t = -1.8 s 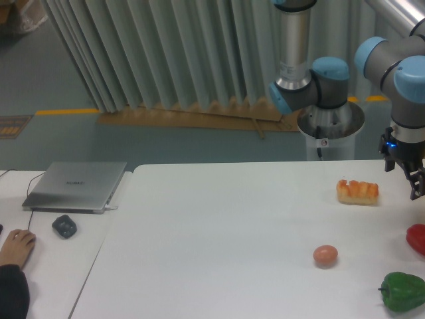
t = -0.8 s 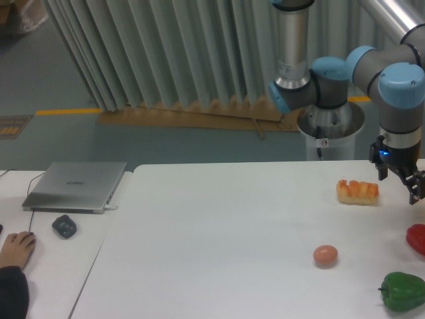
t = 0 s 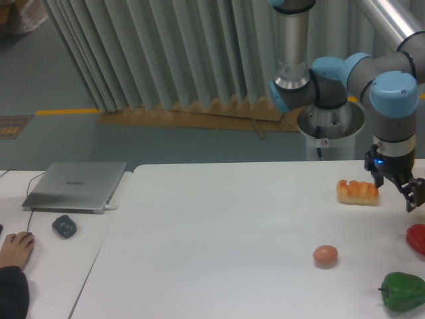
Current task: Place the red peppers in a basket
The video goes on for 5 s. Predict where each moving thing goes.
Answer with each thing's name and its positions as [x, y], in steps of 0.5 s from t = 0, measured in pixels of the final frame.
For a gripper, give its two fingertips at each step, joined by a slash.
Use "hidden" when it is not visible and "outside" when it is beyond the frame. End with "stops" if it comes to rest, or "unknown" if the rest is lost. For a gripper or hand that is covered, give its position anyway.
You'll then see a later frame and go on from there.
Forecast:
gripper: [416, 205]/[385, 184] [421, 209]/[390, 188] outside/[402, 189] outside/[391, 199] [424, 220]/[385, 210] outside/[397, 210] outside/[406, 216] outside/[410, 220] outside/[412, 223] outside/[419, 227] outside/[418, 230]

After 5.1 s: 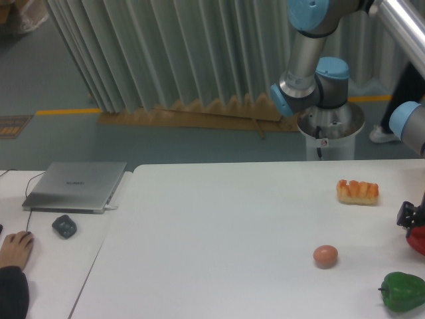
red bell pepper: [420, 240] [420, 240] [423, 234] [423, 233] [422, 232] [422, 232] [422, 232] [422, 231] [422, 229] stops
gripper: outside/[418, 231] outside/[417, 230] outside/[419, 233] outside/[413, 230] outside/[401, 221] outside/[411, 217] outside/[411, 215] outside/[408, 214] outside/[412, 209] stops

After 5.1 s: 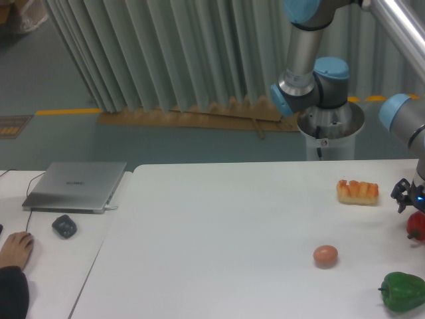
red bell pepper: [420, 227] [420, 225] [417, 223] [415, 222] [414, 220] [411, 219] [410, 213] [409, 204] [406, 194] [415, 182] [424, 172]
gripper: outside/[410, 208] outside/[409, 202] outside/[408, 203] outside/[413, 209] outside/[415, 209] [424, 219]/[413, 211] [423, 213]/[416, 208] [422, 204]/[415, 199] [415, 192]/[408, 187] outside/[421, 174] outside

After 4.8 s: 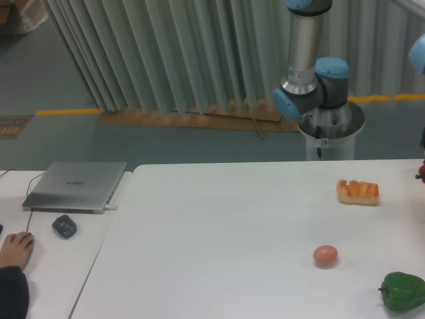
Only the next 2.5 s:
gripper: outside outside outside outside outside outside/[424, 162]

